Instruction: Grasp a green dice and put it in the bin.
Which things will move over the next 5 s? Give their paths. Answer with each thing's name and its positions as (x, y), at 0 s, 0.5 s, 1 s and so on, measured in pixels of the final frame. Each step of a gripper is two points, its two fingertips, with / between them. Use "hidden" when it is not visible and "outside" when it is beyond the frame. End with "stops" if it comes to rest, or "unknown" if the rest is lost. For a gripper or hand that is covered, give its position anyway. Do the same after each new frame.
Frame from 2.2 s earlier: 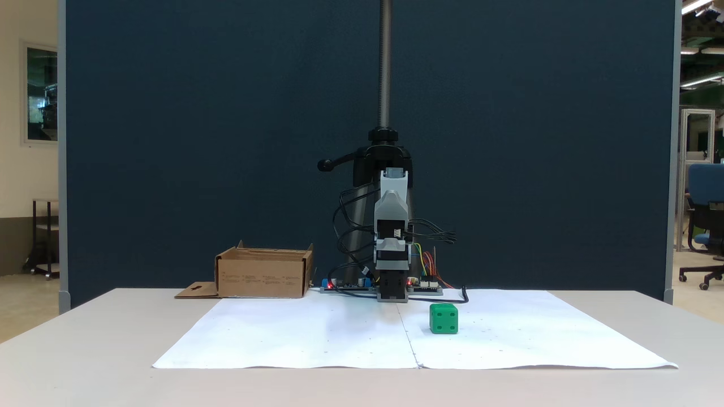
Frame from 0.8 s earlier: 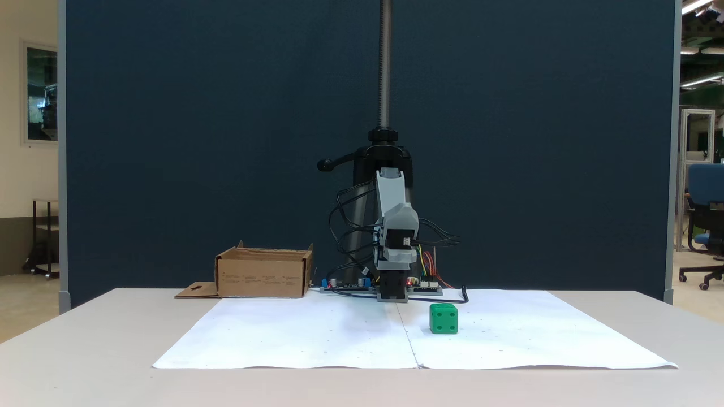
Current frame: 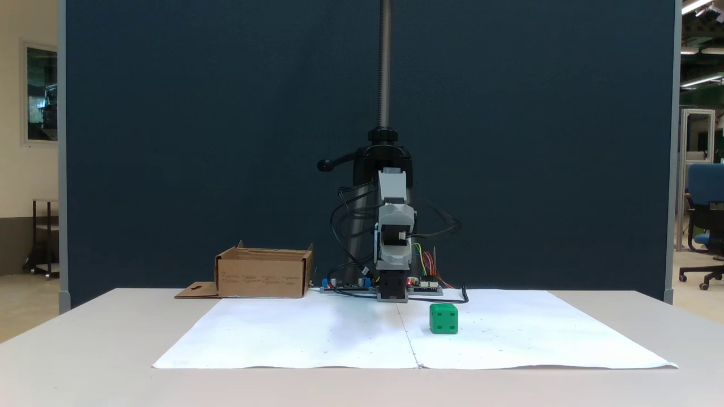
green dice: (443, 319) (443, 319) (443, 319) (443, 319) (443, 319) (443, 319) (443, 319) (443, 319) (443, 319) (443, 319) (430, 313)
gripper: (403, 214)/(404, 250) (421, 222)/(417, 249) (424, 281)/(422, 282) (428, 283)/(429, 283) (442, 301)/(438, 296) (443, 320)/(440, 310) (450, 325)/(446, 316) (454, 333)/(450, 323) (454, 337)/(451, 329) stops

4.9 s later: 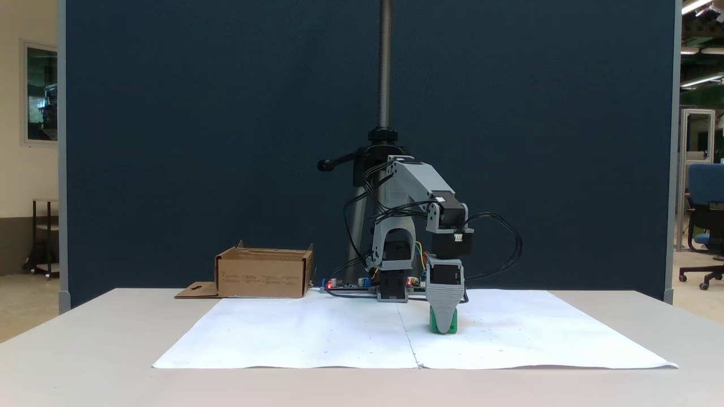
green dice: (443, 319) (376, 288) (308, 256) (241, 225) hidden hidden hidden hidden hidden hidden hidden
gripper: (453, 339)/(451, 331) (443, 332)/(443, 327) (330, 264)/(343, 274) (220, 219)/(231, 232) (244, 230)/(256, 239) (243, 231)/(265, 244) (238, 230)/(261, 243) (222, 181)/(242, 208) (317, 158)/(326, 193) (408, 218)/(407, 250) (406, 264)/(405, 293)

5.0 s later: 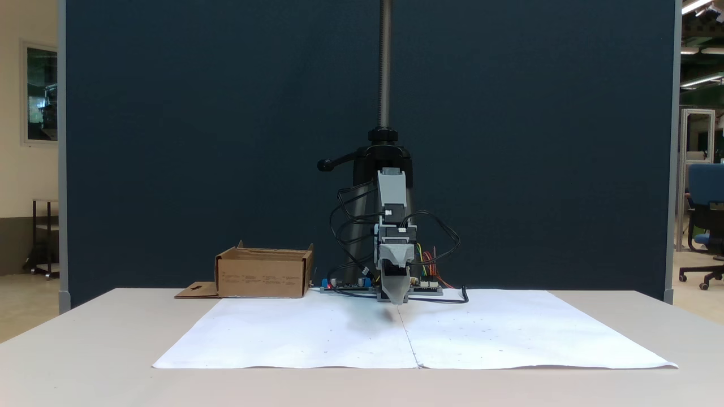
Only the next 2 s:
gripper: (406, 264)/(405, 293) (405, 246)/(405, 280) (404, 210)/(405, 247) (403, 194)/(405, 231) (406, 194)/(408, 231)

